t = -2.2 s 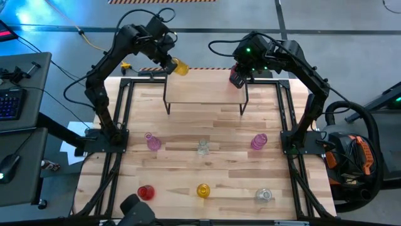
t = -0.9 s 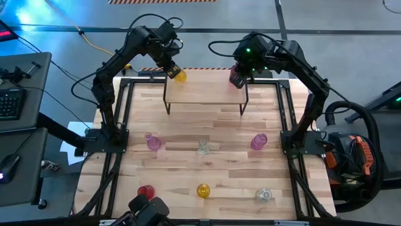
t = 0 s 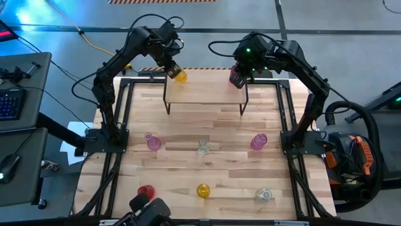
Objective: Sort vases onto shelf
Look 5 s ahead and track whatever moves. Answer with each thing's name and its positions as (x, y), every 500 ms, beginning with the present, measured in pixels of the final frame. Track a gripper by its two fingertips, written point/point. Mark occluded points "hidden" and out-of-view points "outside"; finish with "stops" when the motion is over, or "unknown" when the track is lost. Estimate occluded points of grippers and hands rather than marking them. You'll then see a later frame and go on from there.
robot's left gripper: (172, 68)/(173, 70) (174, 67)/(176, 69) (176, 64)/(177, 66) (177, 62)/(179, 64) (172, 61)/(173, 63) (172, 67)/(173, 69) (160, 82)/(161, 85) (156, 88)/(158, 90) stops
robot's right gripper: (234, 70)/(237, 66) (234, 70)/(237, 66) (234, 70)/(237, 66) (235, 71)/(237, 67) (237, 73)/(240, 69) (231, 86)/(233, 83) (249, 109)/(252, 106) (263, 128)/(267, 126) (261, 138)/(264, 136) (260, 140)/(263, 138) (261, 141)/(264, 140)

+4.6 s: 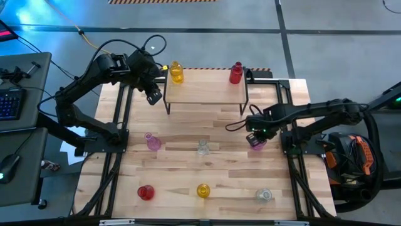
purple ribbed glass vase: (259, 141) (261, 143) (261, 143) (250, 124) (240, 105) (231, 90) (224, 78) (221, 74) stops
robot's right gripper: (260, 140)/(263, 138) (261, 141)/(263, 140) (262, 140)/(262, 140) (254, 132)/(254, 132) (250, 104)/(250, 104) (234, 81)/(234, 81) (228, 71)/(228, 71) (227, 72)/(227, 72) stops

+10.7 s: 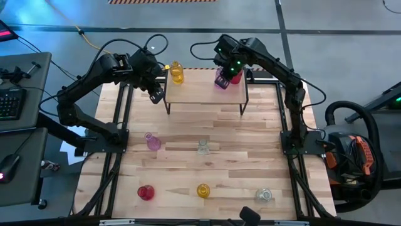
robot's left gripper: (161, 87)/(162, 89) (161, 87)/(162, 89) (161, 87)/(162, 89) (161, 87)/(162, 89) (161, 87)/(163, 89) (181, 99)/(182, 102) (192, 124)/(192, 127) (203, 139)/(202, 142) (205, 145)/(205, 148) (205, 144)/(205, 146) (203, 141)/(203, 144)
robot's right gripper: (223, 78)/(224, 77) (225, 75)/(226, 73) (226, 71)/(227, 69) (223, 70)/(224, 68) (226, 74)/(227, 72) (229, 77)/(231, 75) (231, 80)/(232, 79) (239, 76)/(240, 74) stops

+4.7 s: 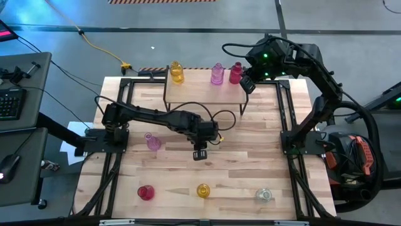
clear glass vase: (203, 148) (202, 147) (201, 146) (201, 146) (203, 147) (203, 143) (204, 127) (203, 99) (198, 75) stops
robot's left gripper: (204, 143)/(205, 146) (202, 141)/(202, 144) (200, 141)/(201, 144) (201, 140)/(202, 142) (200, 139)/(200, 139) (199, 136)/(199, 137) (199, 118)/(199, 118) (197, 91)/(197, 91) (193, 69)/(193, 70) stops

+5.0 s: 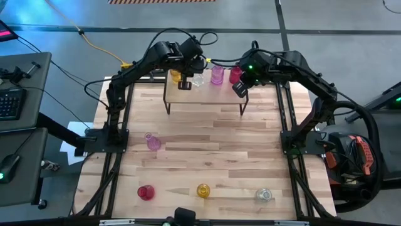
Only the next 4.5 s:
robot's left gripper: (194, 71)/(194, 71) (194, 70)/(194, 70) (194, 70)/(194, 70) (193, 70)/(193, 71) (194, 67)/(194, 68) (194, 66)/(194, 68) (196, 67)/(196, 68) (194, 65)/(194, 67) (181, 75)/(181, 77) (173, 91)/(173, 92)
robot's right gripper: (241, 78)/(242, 76) (241, 78)/(242, 76) (241, 78)/(242, 76) (241, 78)/(242, 76) (241, 78)/(242, 76) (241, 78)/(242, 76) (241, 78)/(242, 76) (241, 78)/(242, 77) (237, 90)/(239, 88) (235, 110)/(236, 109)

